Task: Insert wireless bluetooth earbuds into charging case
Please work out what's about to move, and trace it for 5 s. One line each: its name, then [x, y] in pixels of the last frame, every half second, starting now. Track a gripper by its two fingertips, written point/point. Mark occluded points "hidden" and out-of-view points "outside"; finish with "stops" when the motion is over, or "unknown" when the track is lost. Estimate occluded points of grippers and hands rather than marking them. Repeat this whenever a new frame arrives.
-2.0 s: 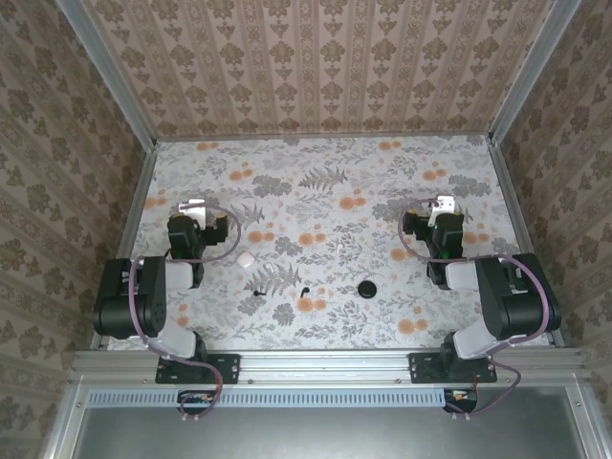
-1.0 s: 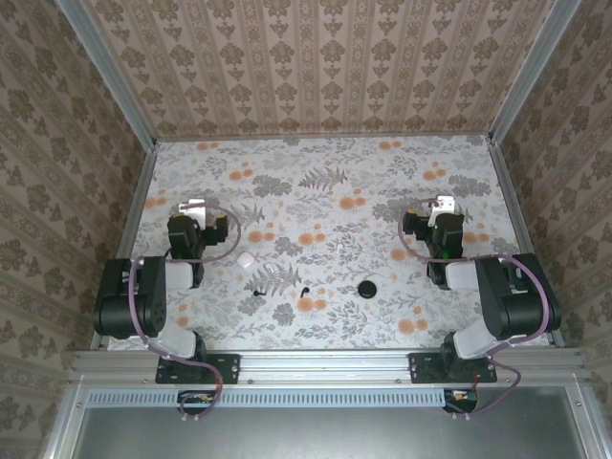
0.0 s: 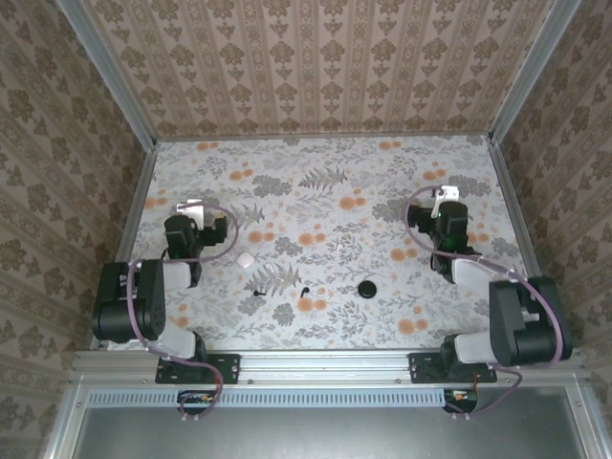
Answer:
black round charging case: [367, 289] [367, 289] [367, 289] [367, 289] [366, 290] [363, 277] [356, 230] [349, 215] [342, 204] [334, 192] [335, 192]
robot's left gripper: [186, 214]/[219, 214] [199, 178]/[234, 178] [263, 220]/[297, 231] [248, 223]/[284, 232] [242, 226]/[278, 233] [248, 222]/[283, 232] [301, 216]/[328, 235] [345, 210]/[360, 226] [353, 212]/[356, 214] [333, 192]/[335, 194] [338, 190]/[339, 193]
robot's right gripper: [413, 203]/[448, 204] [368, 233]/[400, 228] [356, 291]/[382, 273] [354, 297]/[374, 281] [355, 297]/[369, 287] [353, 282]/[367, 277] [350, 219]/[363, 221] [344, 211]/[355, 215] [346, 207]/[361, 214] [363, 181]/[368, 185] [343, 190]/[345, 189]

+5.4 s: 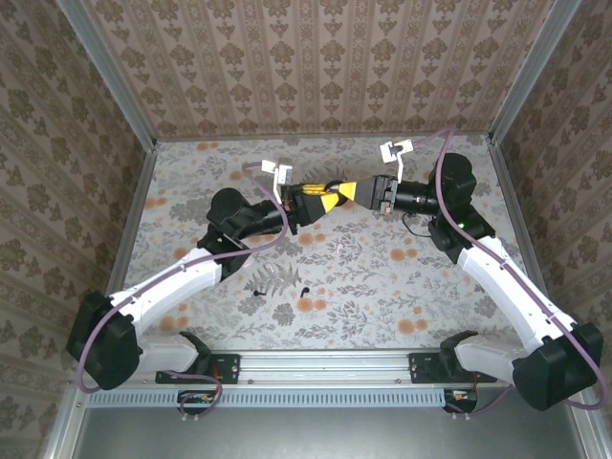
black round charging case: [336, 192] [333, 197] [331, 201] [328, 206] [328, 205] [326, 206] [325, 211] [314, 216] [270, 221] [213, 232] [178, 243]
robot's left gripper: [337, 192]/[337, 195] [316, 197]/[324, 211] [309, 205]/[317, 222] [325, 210]/[331, 221] [327, 207]/[331, 216] [325, 212]/[326, 212] [324, 216]/[325, 218] [317, 224]/[317, 225] [274, 229]/[275, 230] [204, 242]/[206, 242] [180, 253]/[183, 253]
robot's right gripper: [341, 189]/[341, 188] [338, 194]/[338, 193] [334, 200]/[335, 198] [333, 203]/[334, 200] [332, 203]/[334, 200] [332, 202]/[332, 200] [328, 205]/[331, 200] [327, 202]/[335, 197] [330, 204]/[342, 202] [272, 290]/[283, 280] [257, 297]/[265, 284]

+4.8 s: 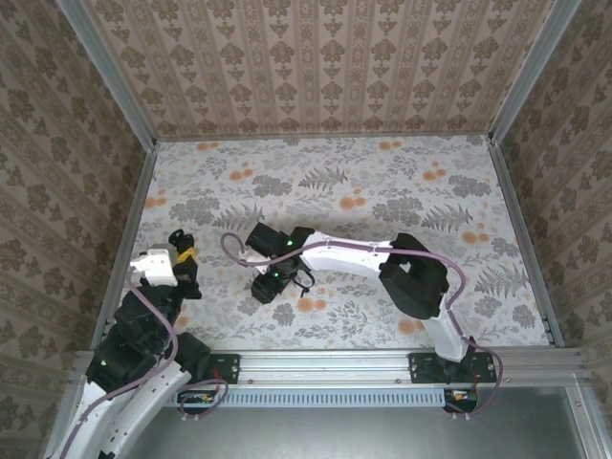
black round charging case: [182, 241] [178, 243] [178, 243] [187, 242] [224, 236] [263, 229] [297, 226] [315, 227] stops
robot's left gripper: [185, 251]/[187, 251] [180, 253]/[182, 253] [180, 253]/[182, 253] [187, 253]/[189, 253] [223, 245]/[225, 245] [264, 234]/[266, 235] [302, 234]/[303, 235] [317, 232]/[318, 233] [321, 232]/[322, 233] stops
robot's right gripper: [259, 297]/[268, 285] [253, 303]/[261, 289] [253, 300]/[258, 289] [256, 294]/[259, 290] [290, 245]/[293, 244] [296, 216]/[298, 214] [304, 211]/[307, 209] [309, 213]/[312, 210] [307, 213]/[310, 210] [310, 220]/[312, 216] [312, 220]/[315, 217]

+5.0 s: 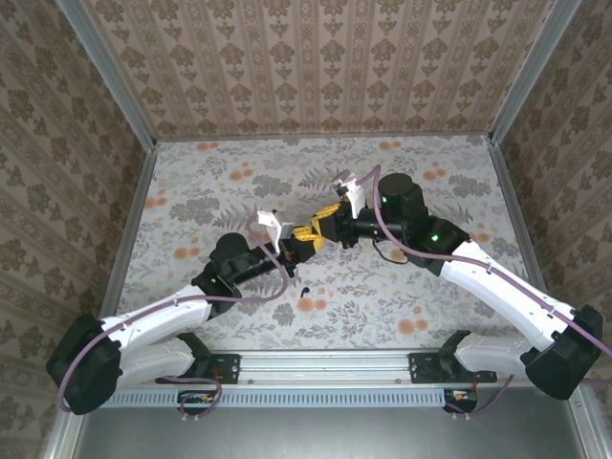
robot's left gripper: [322, 233]/[323, 234] [321, 233]/[322, 234] [319, 235]/[320, 236] [319, 234]/[319, 236] [319, 234]/[319, 236] [318, 233]/[319, 235] [318, 235]/[319, 237] [318, 238]/[319, 239] [319, 240]/[320, 241] [320, 242]/[321, 243] [318, 245]/[319, 246]
robot's right gripper: [312, 220]/[315, 217] [313, 221]/[315, 218] [315, 225]/[317, 222] [313, 225]/[317, 221] [312, 225]/[318, 220] [316, 219]/[324, 212] [320, 220]/[327, 214] [315, 232]/[325, 226] [314, 237]/[325, 231] [317, 235]/[321, 233] [317, 239]/[319, 236]

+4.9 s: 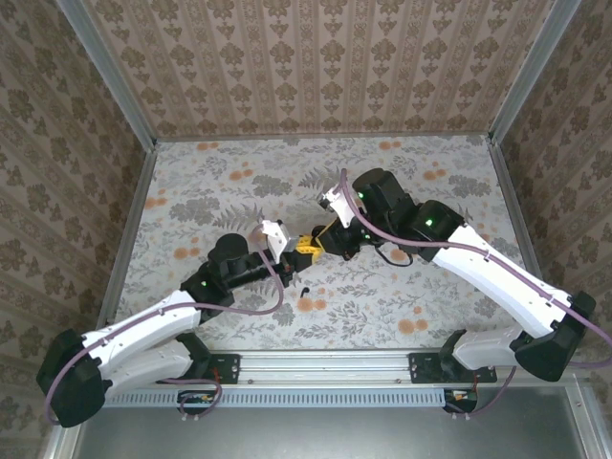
robot's right gripper: [318, 239]/[320, 236] [319, 243]/[320, 240] [321, 248]/[322, 244] [320, 256]/[322, 243] [325, 246]/[332, 228] [324, 223]/[334, 216] [307, 235]/[318, 228] [310, 239]/[320, 233] [312, 237]/[316, 235] [314, 232]/[317, 231] [320, 223]/[322, 222]

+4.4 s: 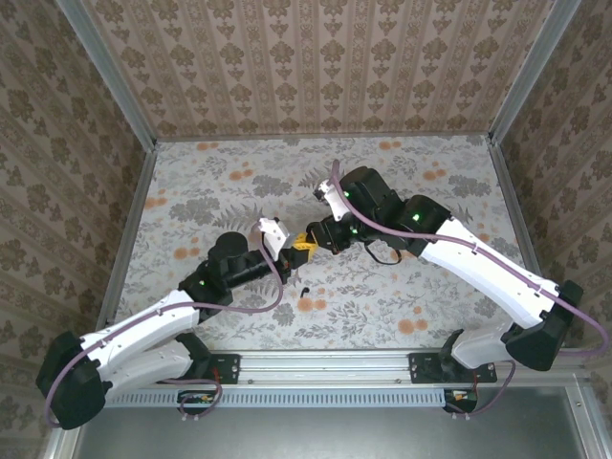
robot's right gripper: [314, 234]/[317, 232] [319, 225]/[321, 223] [321, 226]/[324, 224] [319, 230]/[321, 229] [318, 233]/[321, 231] [315, 236]/[320, 233] [315, 230]/[331, 222] [314, 227]/[327, 221] [313, 228]/[320, 226] stops

